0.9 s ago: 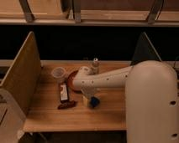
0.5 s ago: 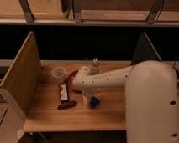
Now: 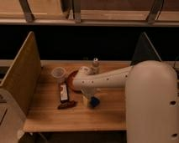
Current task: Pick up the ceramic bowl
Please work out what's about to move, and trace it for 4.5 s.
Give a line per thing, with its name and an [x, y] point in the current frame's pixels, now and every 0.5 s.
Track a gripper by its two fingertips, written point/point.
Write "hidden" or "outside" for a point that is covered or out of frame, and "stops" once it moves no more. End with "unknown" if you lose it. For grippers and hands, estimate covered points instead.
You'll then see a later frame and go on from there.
robot's right gripper: [88, 106]/[99, 93] [88, 106]/[99, 93] [86, 102]/[95, 88] [78, 99]/[84, 83] [83, 100]/[89, 84] [83, 99]/[88, 83] [80, 99]/[83, 83] [79, 99]/[82, 84] [79, 97]/[80, 88] [76, 90]/[76, 88]

